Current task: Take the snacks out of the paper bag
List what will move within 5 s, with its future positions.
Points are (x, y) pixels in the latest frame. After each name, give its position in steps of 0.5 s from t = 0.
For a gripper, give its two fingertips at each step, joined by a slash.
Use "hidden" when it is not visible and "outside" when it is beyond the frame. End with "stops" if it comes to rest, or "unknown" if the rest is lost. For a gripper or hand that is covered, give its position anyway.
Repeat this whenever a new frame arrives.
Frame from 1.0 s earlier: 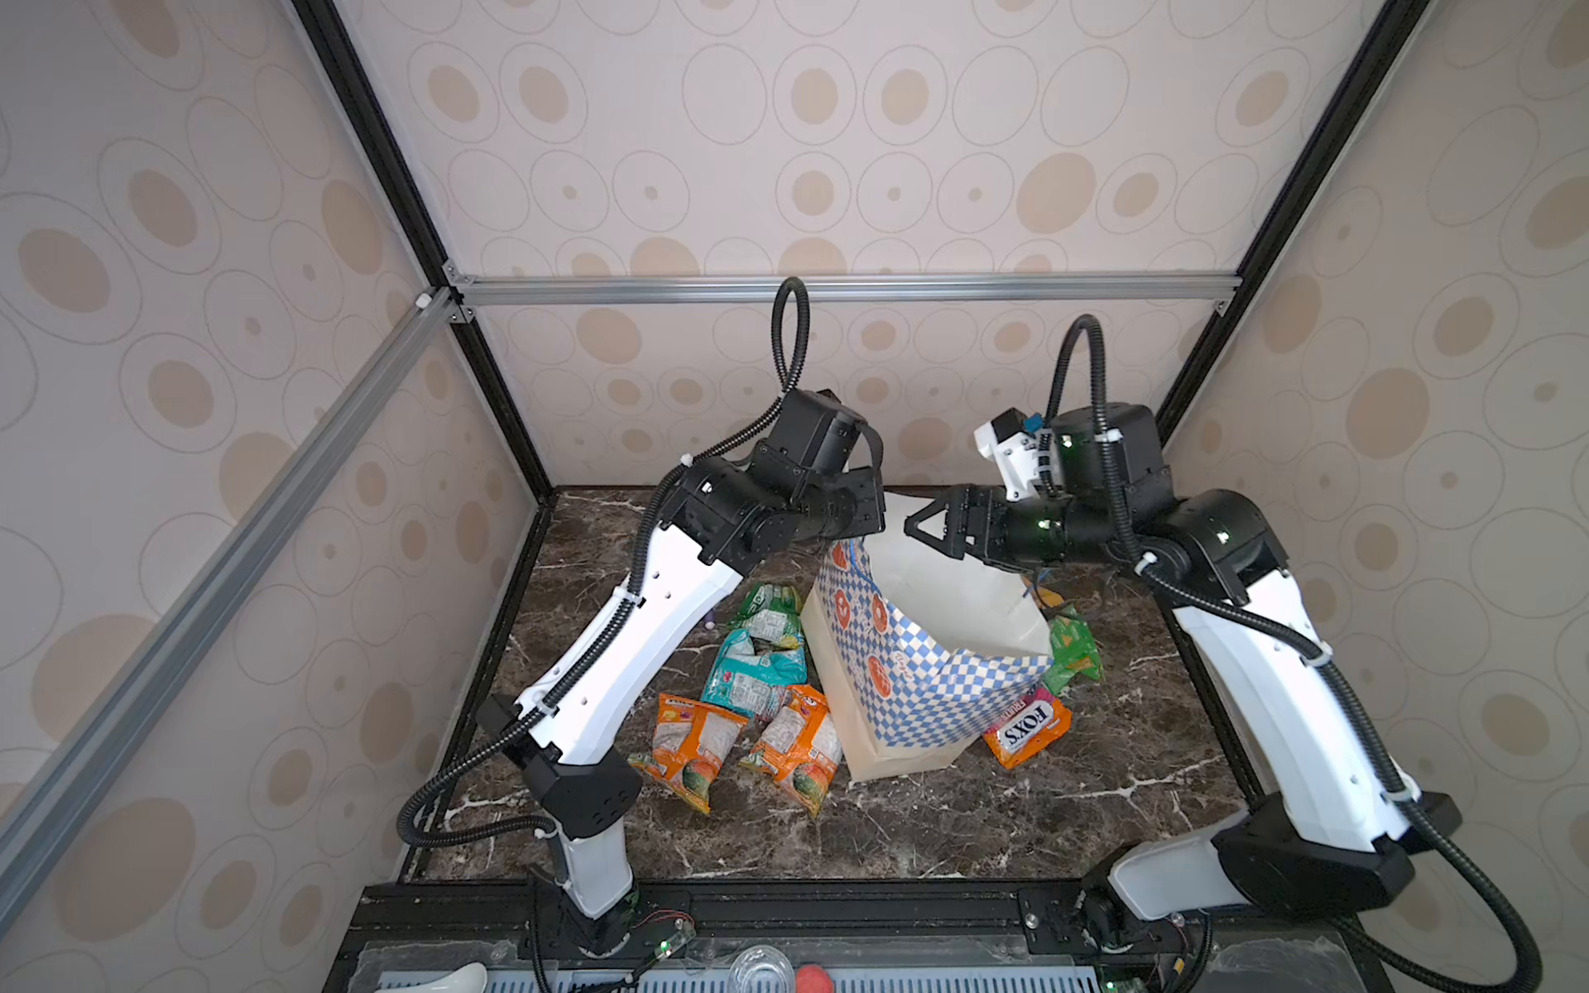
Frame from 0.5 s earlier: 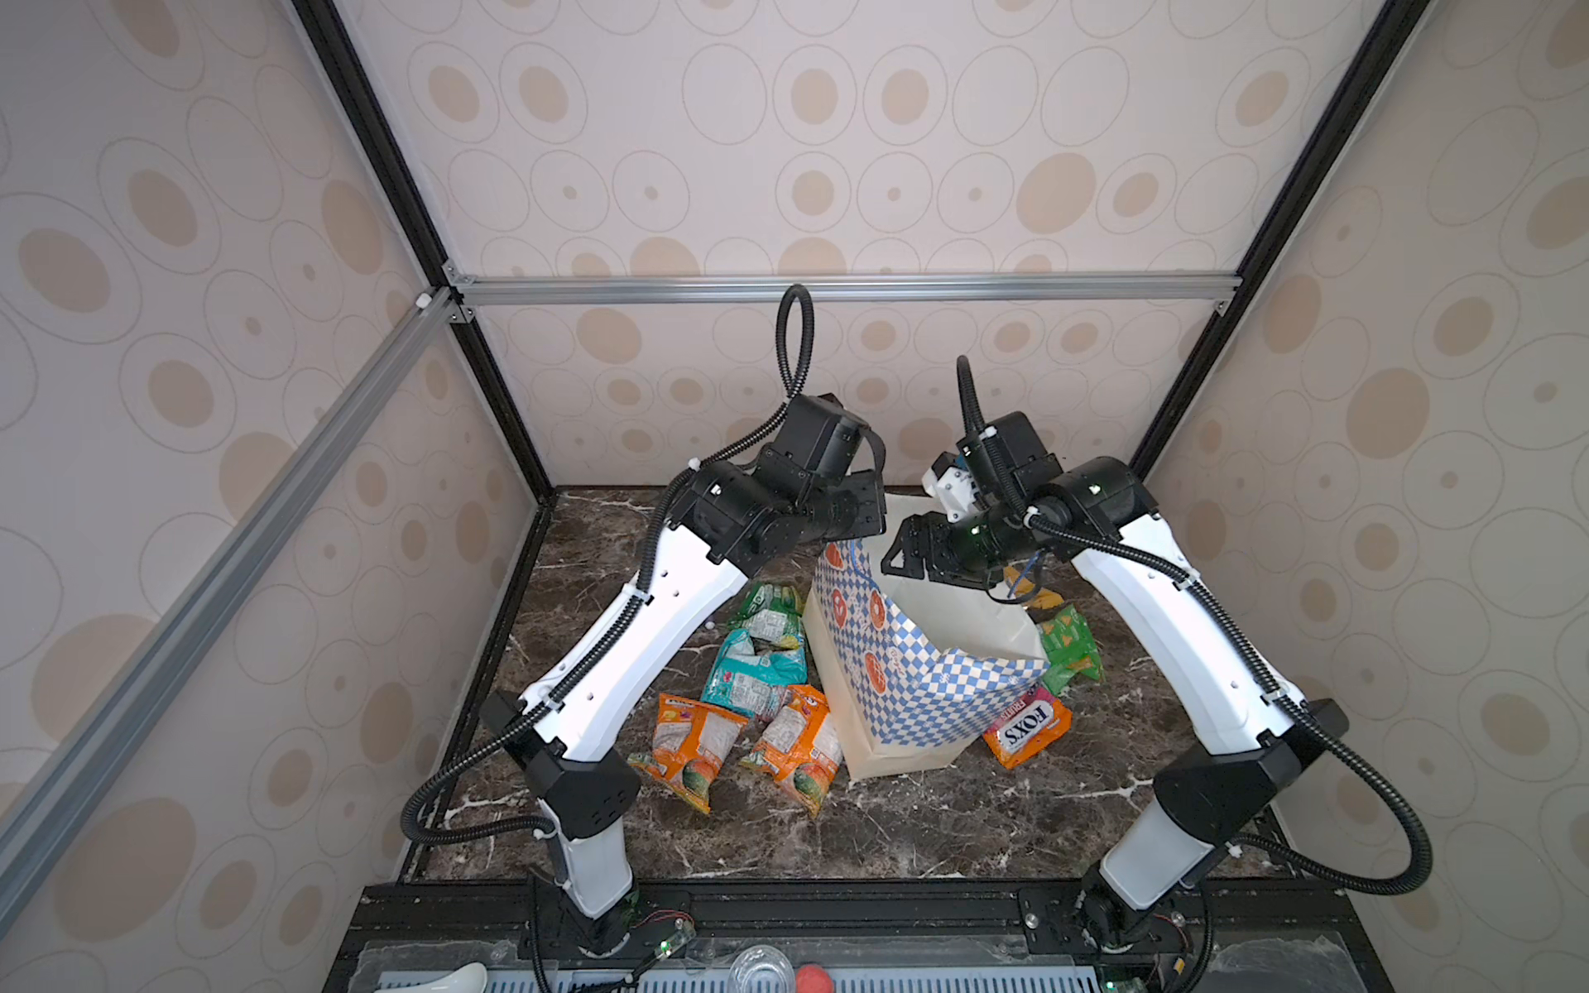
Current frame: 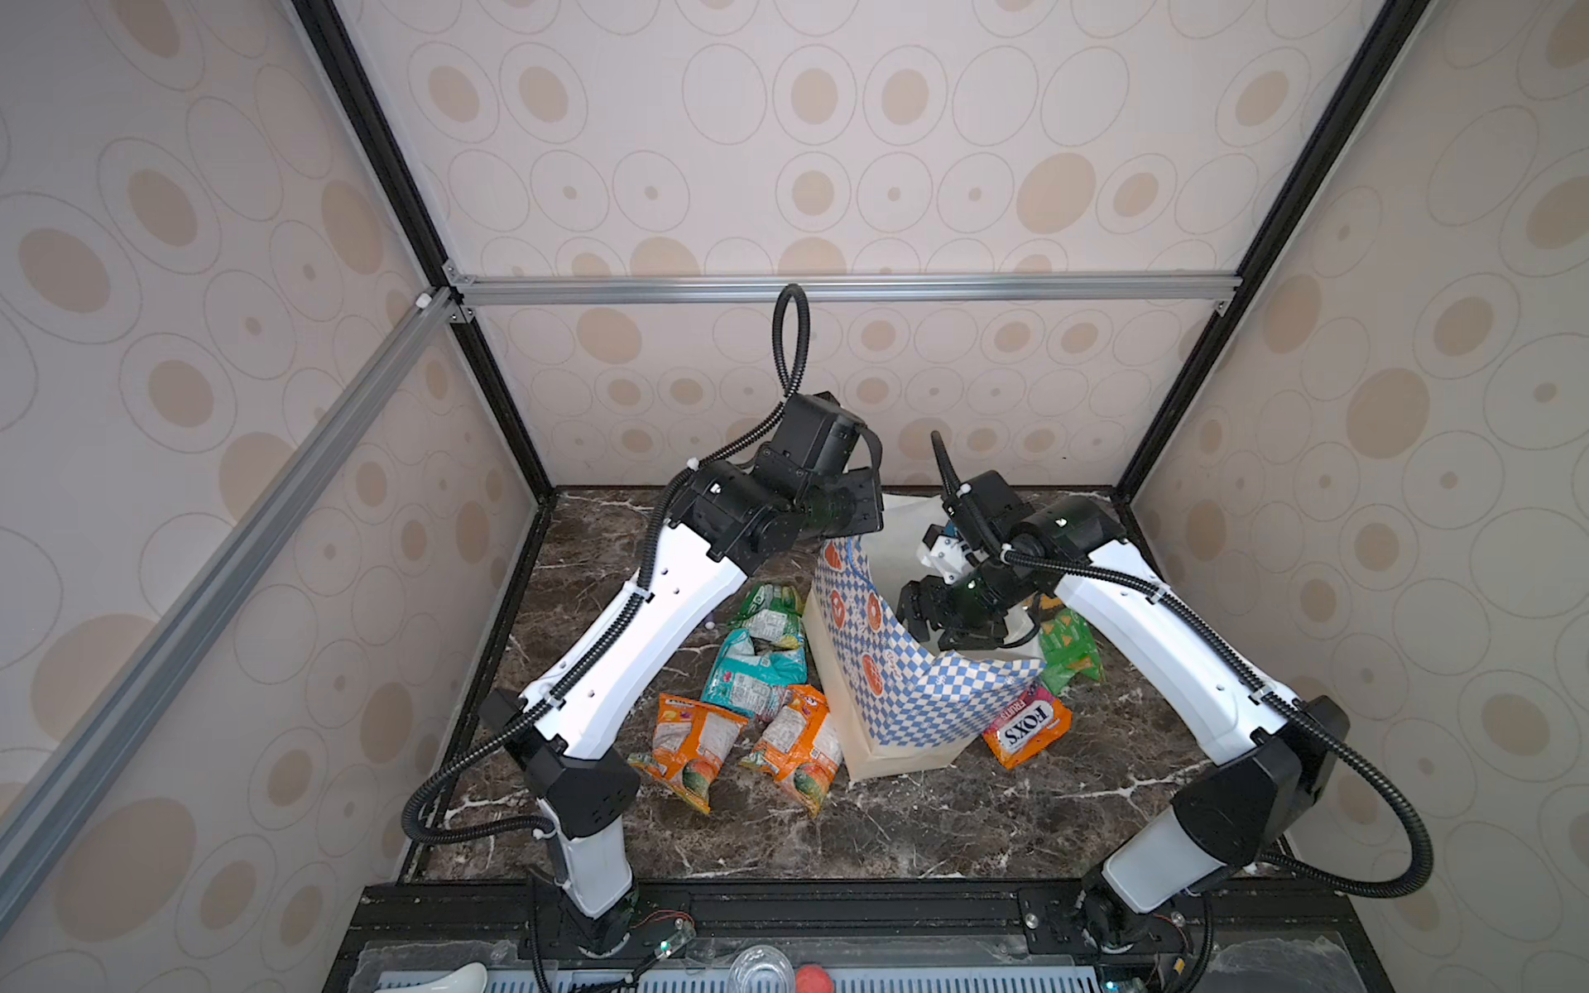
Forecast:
robot's right gripper: (891, 640)/(939, 647) (877, 696)/(932, 693) (870, 723)/(926, 717) (878, 769)/(931, 754) (899, 784)/(931, 772) (880, 693)/(922, 674) (855, 618)/(906, 602) (840, 628)/(884, 616) (849, 634)/(853, 633) (870, 606)/(871, 605) (880, 554)/(881, 553)

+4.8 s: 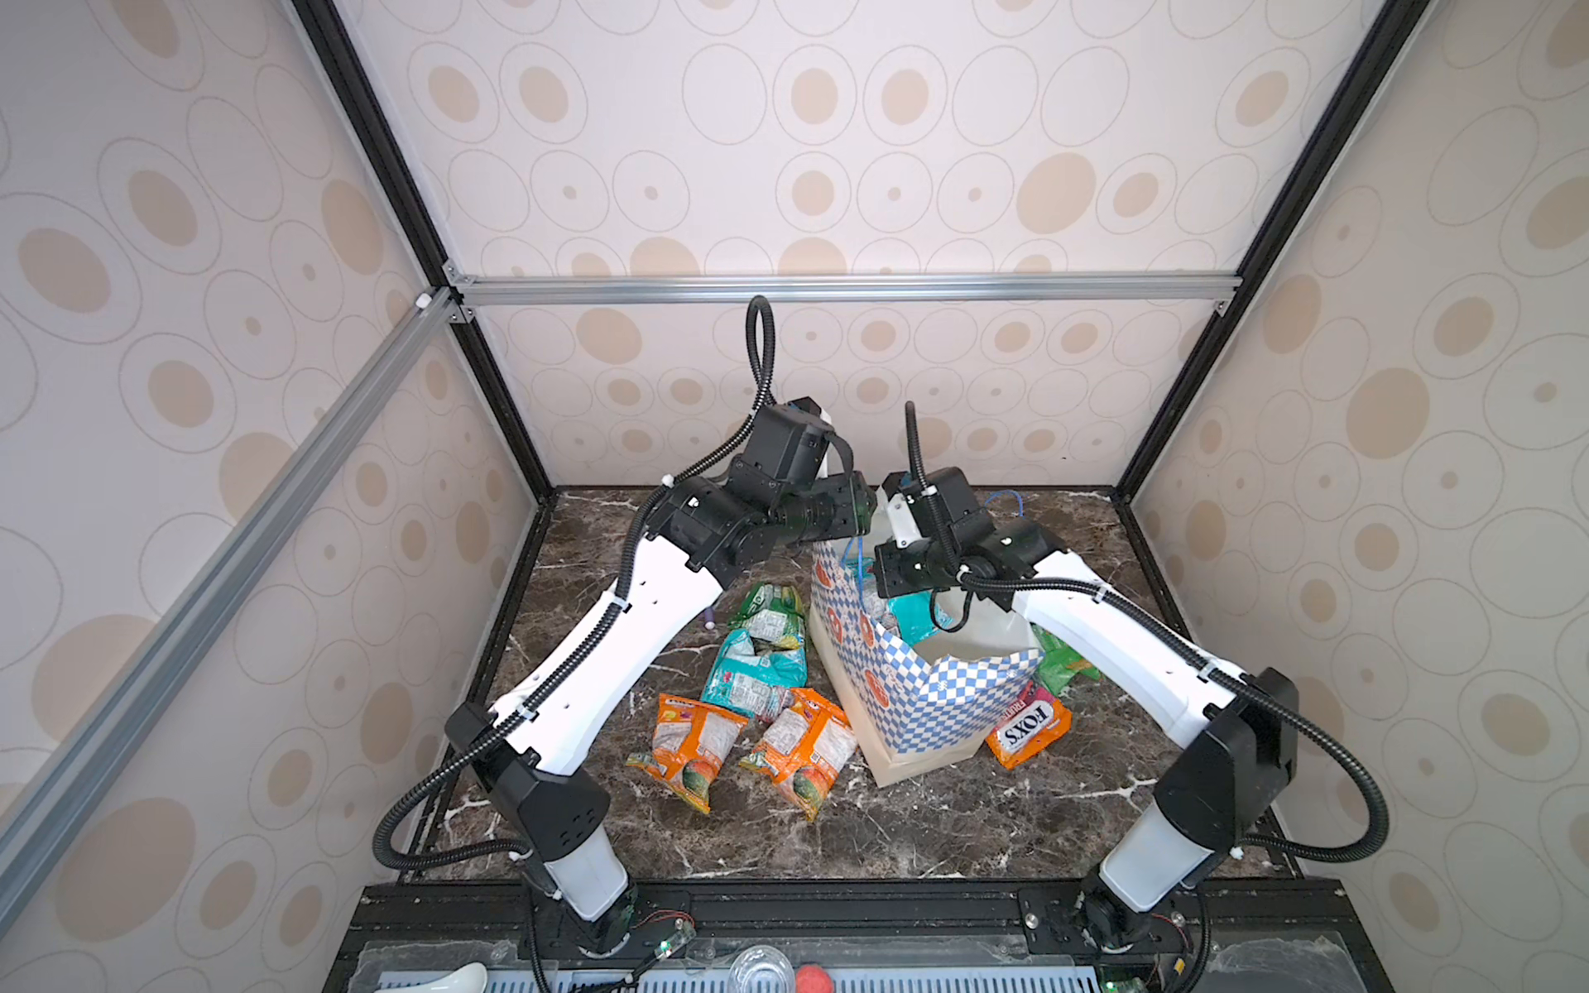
teal snack packet: (906, 616) (896, 573) (991, 502) (1085, 493) (1119, 589) (1088, 658) hidden hidden hidden hidden hidden
robot's left gripper: (836, 508)/(874, 502) (838, 478)/(885, 473) (894, 465)/(947, 470) (982, 519)/(1043, 549) (998, 564)/(1055, 613) (959, 549)/(1020, 599) (871, 511)/(949, 544) (756, 526)/(839, 528) (600, 613)/(677, 592) (587, 681)/(655, 661) (579, 678)/(647, 665)
robot's right gripper: (876, 569)/(877, 568) (888, 529)/(890, 528) (952, 442)/(954, 442) (1109, 423)/(1111, 423) (1144, 569)/(1146, 570) (1039, 603)/(1041, 604) (962, 577)/(974, 585) (984, 545)/(1017, 562) (1086, 621)/(1157, 653) (1068, 667)/(1135, 693) (1014, 629)/(1075, 634)

